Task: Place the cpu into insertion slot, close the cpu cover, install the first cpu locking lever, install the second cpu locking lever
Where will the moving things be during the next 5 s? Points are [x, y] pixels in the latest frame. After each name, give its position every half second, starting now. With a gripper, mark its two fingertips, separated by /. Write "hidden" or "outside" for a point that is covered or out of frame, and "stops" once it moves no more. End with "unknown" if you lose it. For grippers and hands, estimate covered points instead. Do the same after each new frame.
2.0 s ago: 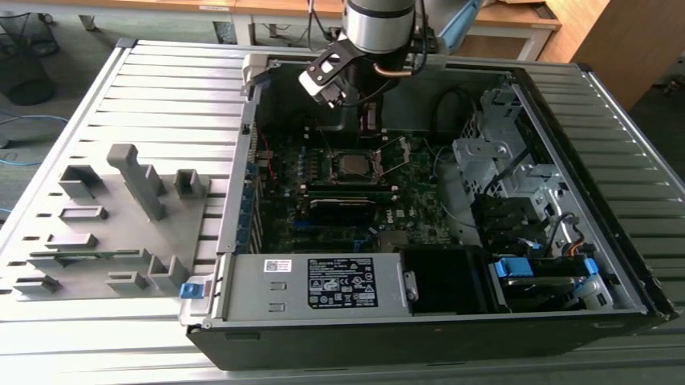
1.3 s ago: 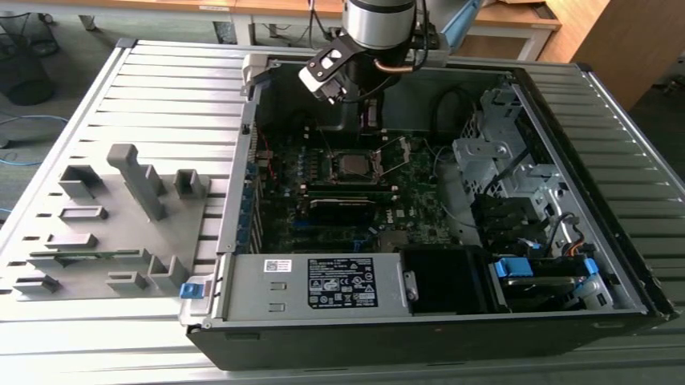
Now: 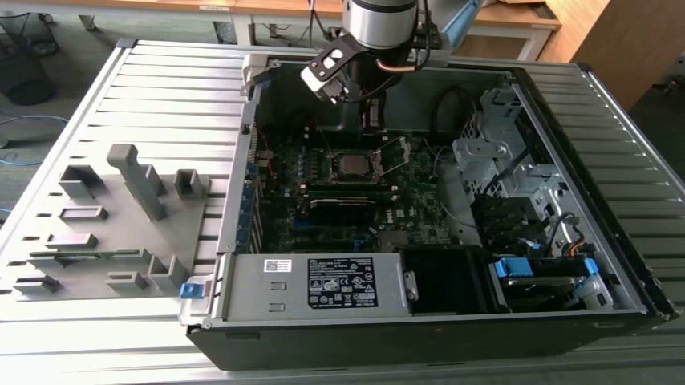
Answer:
gripper: [368, 145]/[368, 144] [370, 145]/[370, 144] [370, 145]/[370, 144] [370, 144]/[370, 144] [374, 144]/[374, 144] [379, 144]/[379, 144] [383, 144]/[383, 144] [384, 144]/[384, 144] [385, 144]/[385, 144] stops

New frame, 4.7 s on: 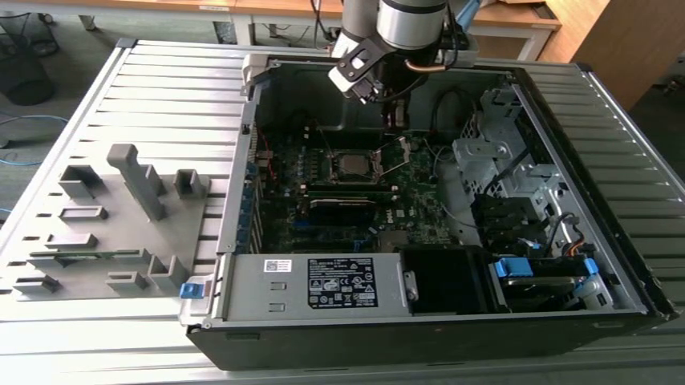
gripper: [388, 144]/[388, 144] [391, 144]/[391, 144] [395, 144]/[395, 144] [401, 144]/[401, 144] [407, 144]/[407, 144] [413, 144]/[412, 144] [419, 144]/[419, 144] [421, 144]/[421, 144] stops

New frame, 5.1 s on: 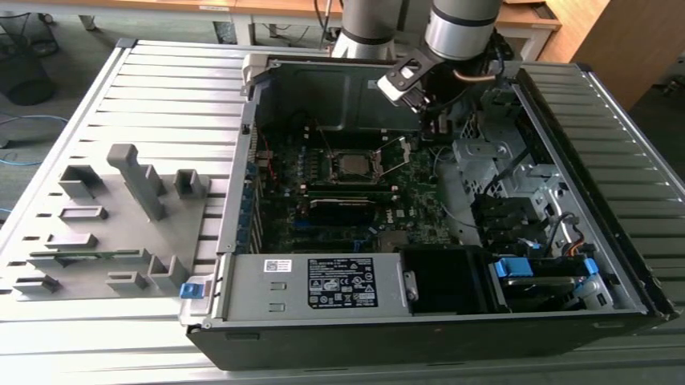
metal CPU socket cover: [394, 156] [393, 156] [391, 155] [390, 155] [389, 154] [382, 154] [374, 153] [362, 160] [354, 165] stops
gripper: [424, 148]/[424, 148] [423, 151]/[423, 151] [422, 152]/[422, 152] [421, 152]/[421, 152] [410, 153]/[410, 153] [397, 154]/[396, 154] [383, 155]/[383, 155] [377, 156]/[377, 155] stops

